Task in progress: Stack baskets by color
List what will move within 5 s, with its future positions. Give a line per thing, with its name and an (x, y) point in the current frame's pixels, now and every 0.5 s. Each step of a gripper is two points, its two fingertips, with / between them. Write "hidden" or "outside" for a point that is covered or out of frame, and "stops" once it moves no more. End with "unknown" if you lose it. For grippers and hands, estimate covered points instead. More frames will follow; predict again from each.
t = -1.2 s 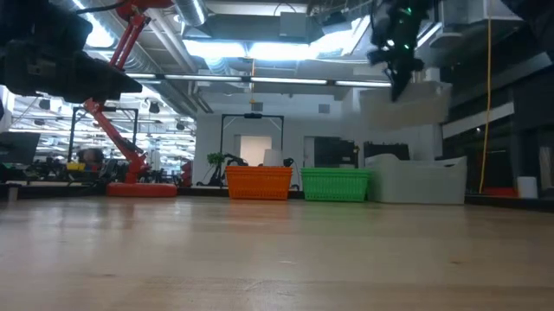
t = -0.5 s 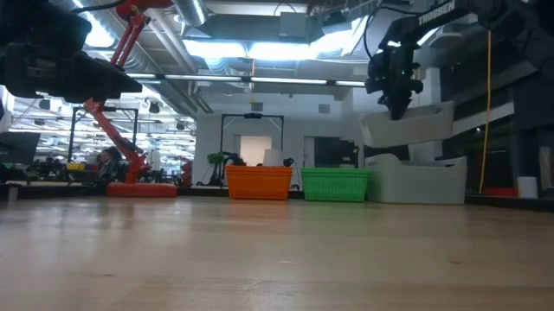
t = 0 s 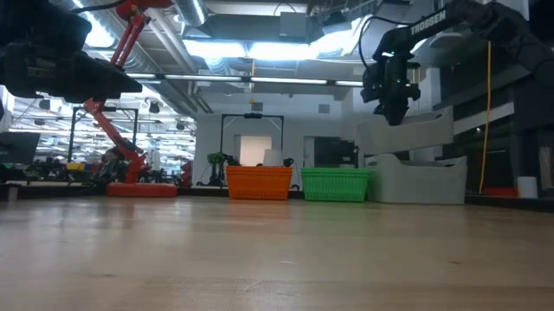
light gray plastic basket: (405, 133) (410, 140) (411, 147) (408, 158) (407, 168) stops
robot's right gripper: (389, 132)/(389, 132) (397, 140)/(397, 140) (391, 147)/(391, 147) (386, 147)/(386, 147) (385, 146)/(383, 148) (372, 133)/(371, 134) (349, 97)/(347, 102) (411, 144)/(408, 152) (398, 184)/(398, 184) (414, 192)/(416, 191) (416, 193)/(418, 192)

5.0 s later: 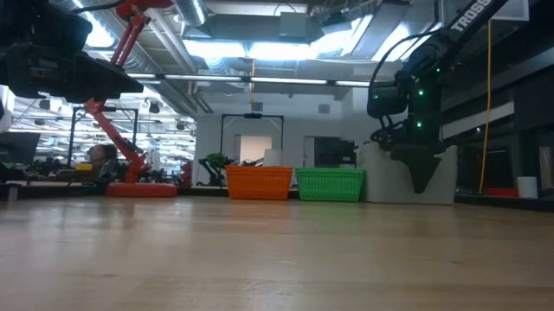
robot's right gripper: (416, 193)/(418, 192) (419, 187)/(421, 186) (421, 176)/(423, 176) (386, 140)/(387, 142) (409, 124)/(409, 125) (421, 106)/(420, 107) (421, 101)/(420, 102) stops

